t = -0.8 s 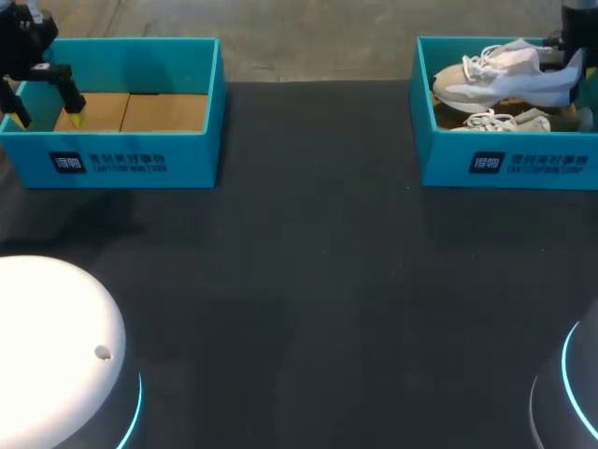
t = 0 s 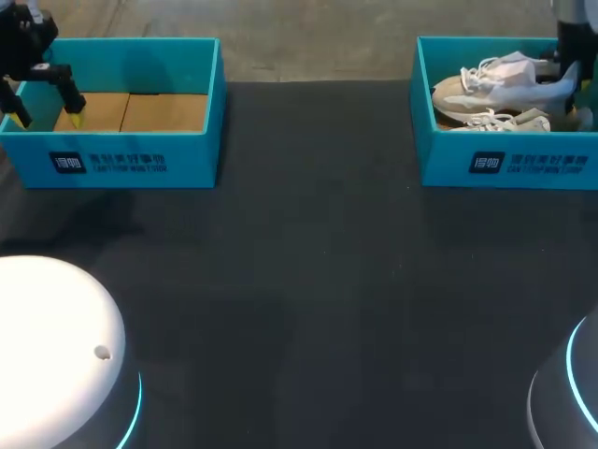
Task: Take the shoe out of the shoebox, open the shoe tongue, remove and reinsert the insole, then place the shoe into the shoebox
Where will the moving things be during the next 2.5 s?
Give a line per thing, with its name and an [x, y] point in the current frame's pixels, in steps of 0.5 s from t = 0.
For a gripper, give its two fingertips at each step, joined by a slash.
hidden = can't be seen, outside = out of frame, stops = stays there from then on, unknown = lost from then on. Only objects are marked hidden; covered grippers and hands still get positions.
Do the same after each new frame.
robot's right gripper: [572, 89]/[579, 88] [568, 99]/[576, 98] [565, 103]/[572, 103] [561, 104]/[573, 103] [546, 95]/[588, 92] [552, 78]/[596, 76]

